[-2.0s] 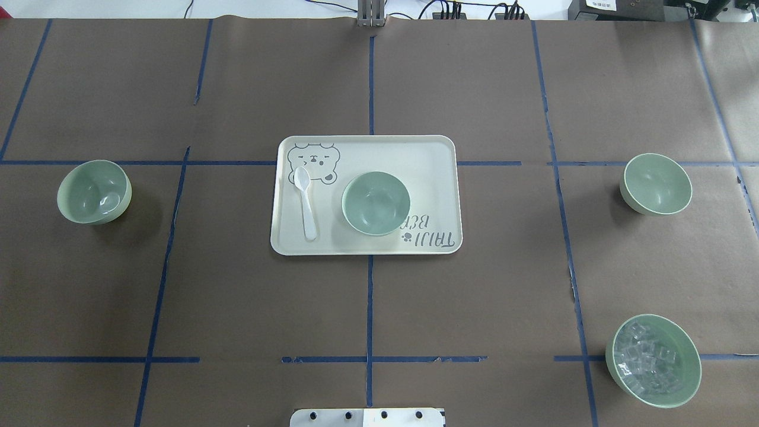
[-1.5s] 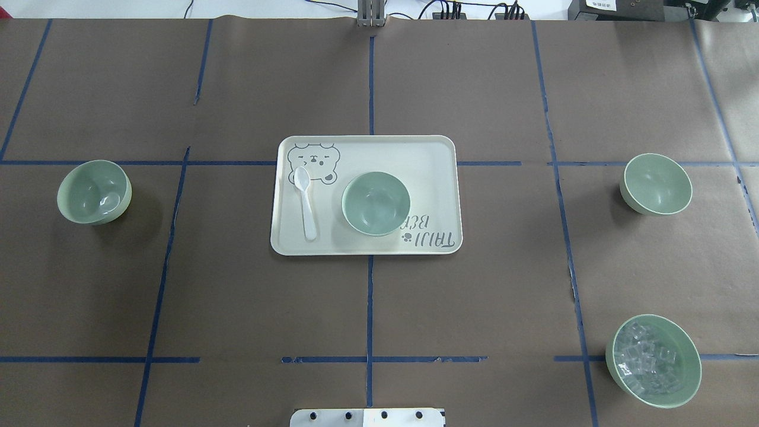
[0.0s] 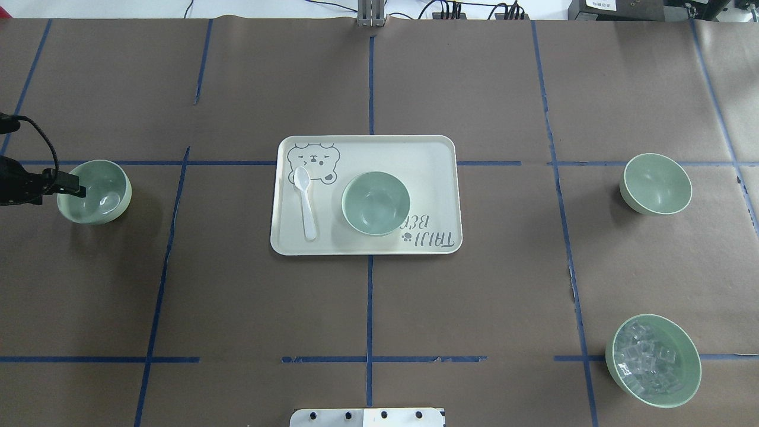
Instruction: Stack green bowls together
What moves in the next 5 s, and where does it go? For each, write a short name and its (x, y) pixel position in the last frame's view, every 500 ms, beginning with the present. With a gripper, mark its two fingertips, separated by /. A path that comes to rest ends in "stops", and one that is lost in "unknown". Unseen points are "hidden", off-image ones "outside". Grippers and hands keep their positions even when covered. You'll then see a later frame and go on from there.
green bowl: (94, 192) (92, 195) (87, 206) (104, 167) (147, 122) (187, 106) (221, 112) (271, 125) (324, 140) (366, 172) (374, 180)
green bowl: (656, 184) (656, 184) (656, 184) (656, 184) (656, 184) (656, 184) (656, 184) (658, 177) (661, 169) (669, 145) (665, 139)
robot's left gripper: (46, 199)/(86, 193) (58, 207)/(85, 202) (58, 216)/(60, 216) (71, 182)/(73, 181) (116, 135)/(118, 134) (160, 131)/(162, 129) (196, 140)/(197, 138) (234, 154)/(236, 153) (292, 167)/(293, 165) (334, 195)/(336, 194) (342, 204)/(343, 202)
robot's right gripper: outside outside outside outside (729, 170)/outside (688, 179)/(724, 181) (671, 191)/(705, 191) (675, 194)/(680, 194) (679, 178)/(681, 178) (688, 152)/(689, 152) (685, 145)/(686, 146)

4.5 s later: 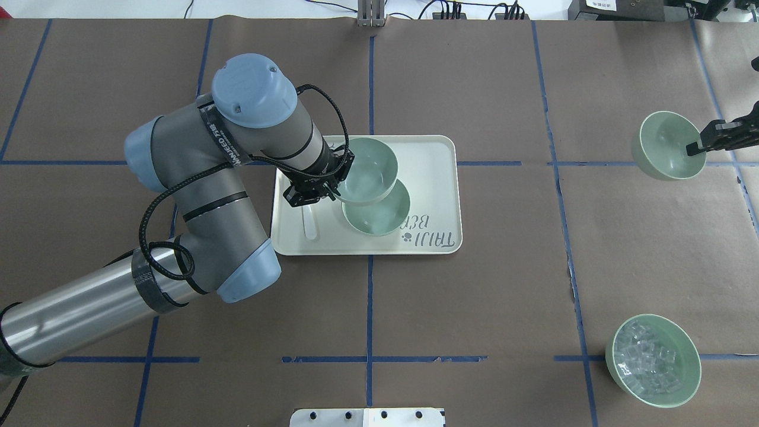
green bowl: (365, 171) (373, 180) (376, 185) (379, 193) (376, 201) stops
green bowl: (669, 146) (666, 139) (664, 136) (664, 134) (663, 132) (608, 109) (512, 125) (465, 133) (401, 176) (386, 185) (377, 190)
robot's left gripper: (333, 193)/(334, 192) (342, 204)/(343, 202) (346, 210)/(348, 209) (346, 212)/(350, 208) (328, 214)/(359, 192) (283, 183)/(326, 159) (203, 146)/(252, 128) (146, 123)/(198, 111) (88, 106)/(143, 100) (11, 93)/(68, 93) outside/(28, 93)
robot's right gripper: (688, 153)/(689, 153) (685, 146)/(686, 146) (684, 143)/(686, 143) (684, 142)/(686, 143) (680, 136)/(681, 136) (628, 118)/(629, 118) (538, 134)/(539, 135) (467, 151)/(468, 151) (430, 181)/(432, 181) (417, 194)/(419, 194) (408, 192)/(410, 192)

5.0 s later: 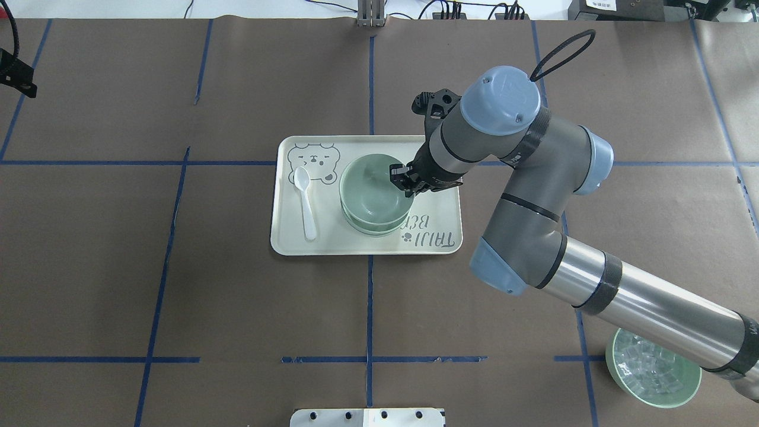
robot's left gripper: outside/(28, 93) outside/(18, 92) outside outside outside outside outside stops
robot's right gripper: (408, 192)/(410, 192) (399, 191)/(421, 192) (435, 158)/(480, 162) (553, 138)/(598, 136) (705, 152)/(747, 142) outside outside outside outside stops

